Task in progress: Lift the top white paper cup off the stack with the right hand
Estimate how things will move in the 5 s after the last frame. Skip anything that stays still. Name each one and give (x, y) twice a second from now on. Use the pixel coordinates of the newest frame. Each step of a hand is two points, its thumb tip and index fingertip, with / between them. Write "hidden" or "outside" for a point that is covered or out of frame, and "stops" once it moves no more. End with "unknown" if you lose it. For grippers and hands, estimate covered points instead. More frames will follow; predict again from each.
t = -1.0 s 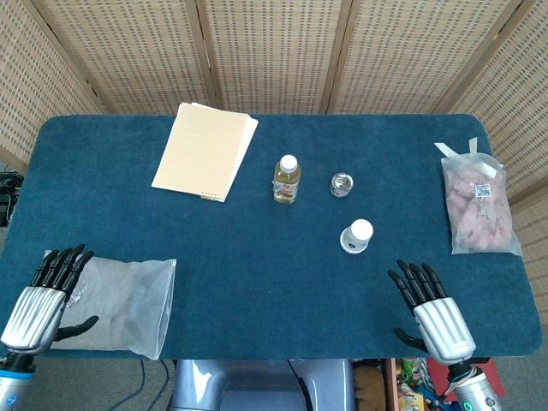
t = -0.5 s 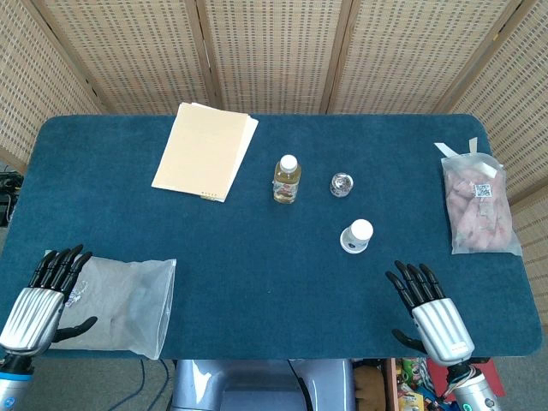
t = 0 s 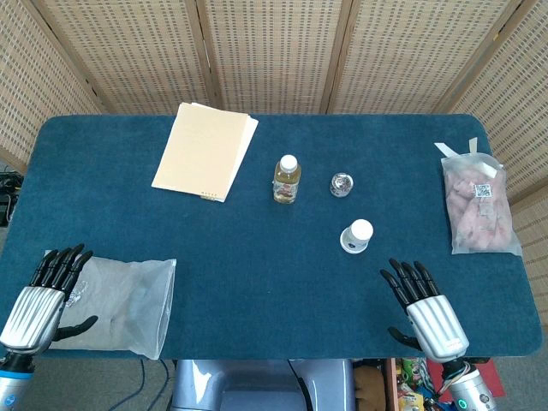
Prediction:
left robot hand: (97, 318)/(92, 253) (99, 319)/(96, 254) (101, 319)/(100, 255) (104, 319)/(104, 255) (106, 319)/(107, 256) (108, 320)/(109, 257) (109, 320)/(112, 257) stops
right robot hand: (389, 328)/(381, 271) (360, 290)/(343, 247) (351, 259)/(334, 220) (348, 240)/(333, 208) (352, 229)/(340, 206) (355, 229)/(344, 208) (356, 229)/(346, 208) (356, 229)/(346, 208) (356, 229)/(346, 209) (356, 229)/(347, 211) (356, 230)/(348, 214)

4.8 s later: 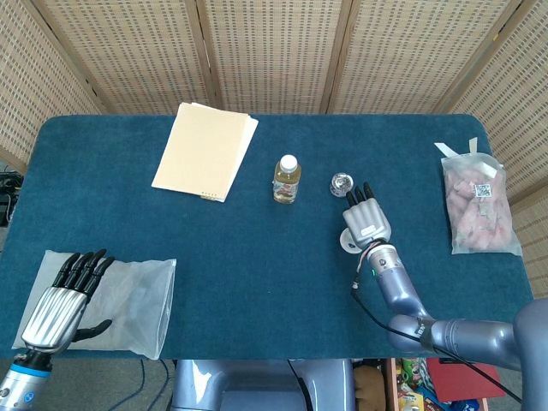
white paper cup: (357, 235) (356, 235) (356, 233) (358, 231) (358, 231) (359, 231) hidden (398, 217) (397, 229) (397, 241) (398, 247)
right robot hand: (356, 229)/(348, 213) (355, 230)/(347, 215) (355, 229)/(347, 215) (356, 227)/(348, 212) (357, 227)/(348, 212) (359, 224)/(350, 209) (362, 216)/(352, 200) (382, 212)/(371, 195) (399, 224)/(388, 207) (404, 236)/(392, 216) (407, 241)/(393, 218)

